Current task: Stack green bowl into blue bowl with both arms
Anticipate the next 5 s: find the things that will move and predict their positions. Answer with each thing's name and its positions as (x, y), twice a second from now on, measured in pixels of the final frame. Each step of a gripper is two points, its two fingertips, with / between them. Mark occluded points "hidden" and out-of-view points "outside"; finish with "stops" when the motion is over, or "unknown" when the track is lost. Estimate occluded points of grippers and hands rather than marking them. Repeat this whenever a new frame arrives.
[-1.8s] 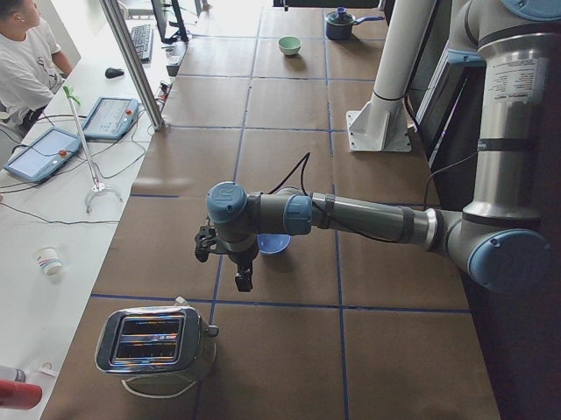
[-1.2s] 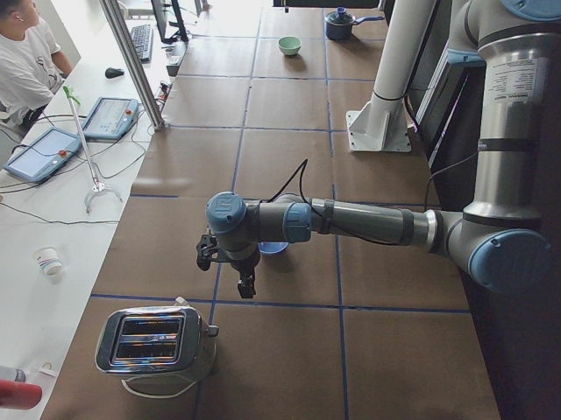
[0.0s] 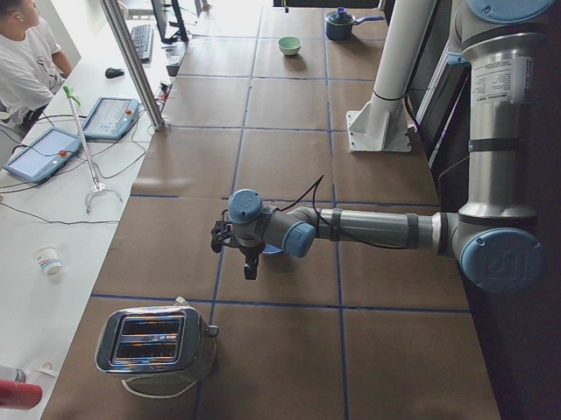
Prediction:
blue bowl: (272, 242) hidden hidden hidden hidden (281, 121) stops
robot's left gripper: (254, 275)/(258, 248) (270, 263)/(272, 239) (273, 259)/(274, 246) (264, 215)/(264, 213) (279, 140)/(279, 139) (284, 132)/(284, 132) (285, 134)/(285, 133) (286, 133)/(286, 132) (286, 135)/(286, 132) (283, 133)/(281, 118) (275, 136)/(272, 118)
robot's right gripper: (288, 18)/(286, 12) (288, 18)/(286, 12) (288, 18)/(286, 13) (289, 18)/(286, 13) (289, 18)/(286, 14) (289, 18)/(286, 14) (289, 18)/(286, 14) (289, 18)/(286, 14) (289, 18)/(286, 14) (289, 19)/(286, 15) (290, 29)/(288, 25)

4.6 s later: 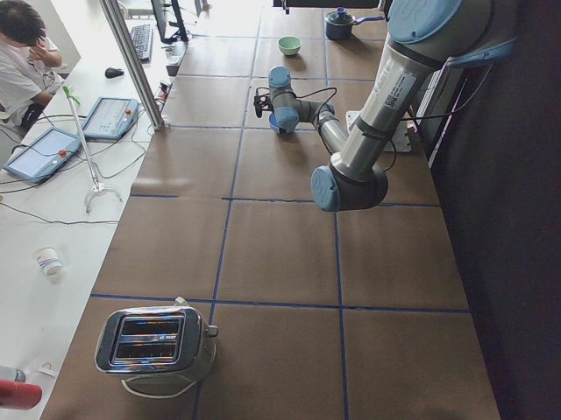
green bowl: (289, 45) (289, 45) (288, 46) (284, 48) (280, 50) hidden hidden hidden hidden hidden (283, 118)
robot's left gripper: (282, 132)/(280, 116) (274, 136)/(272, 118) (274, 137)/(271, 119) (274, 138)/(271, 120) (272, 135)/(269, 117) (262, 121)/(260, 101) (260, 120)/(257, 99) (260, 122)/(258, 102) stops
robot's right gripper: (289, 19)/(287, 15) (290, 32)/(288, 27) (290, 47)/(289, 42) (289, 51)/(289, 49) (282, 52)/(282, 52) (277, 78)/(277, 78) (286, 111)/(286, 111) (285, 115)/(286, 115) (285, 114)/(285, 114) (285, 114)/(286, 113) (282, 98)/(287, 97)

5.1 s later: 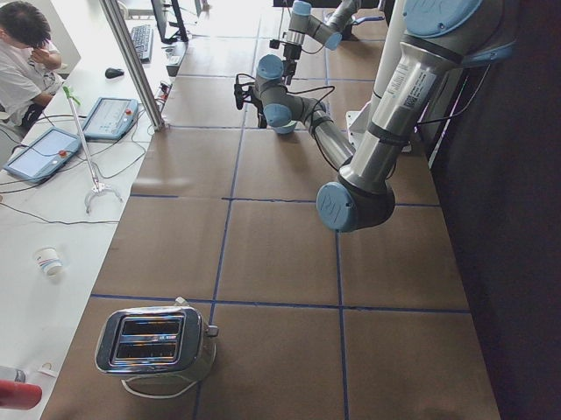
robot's left gripper: (260, 126)/(258, 106) (259, 147)/(258, 126) (247, 193)/(253, 172) (228, 246)/(242, 223) (241, 268)/(251, 240) (241, 281)/(250, 252) (248, 284)/(256, 254) (254, 290)/(260, 260) (252, 292)/(259, 262) (253, 290)/(260, 259) (252, 297)/(257, 264)
robot's right gripper: (282, 89)/(288, 88) (274, 50)/(280, 48) (273, 30)/(275, 27) (280, 18)/(278, 13) (278, 1)/outside outside (285, 4)/outside (287, 9)/(284, 2) stops

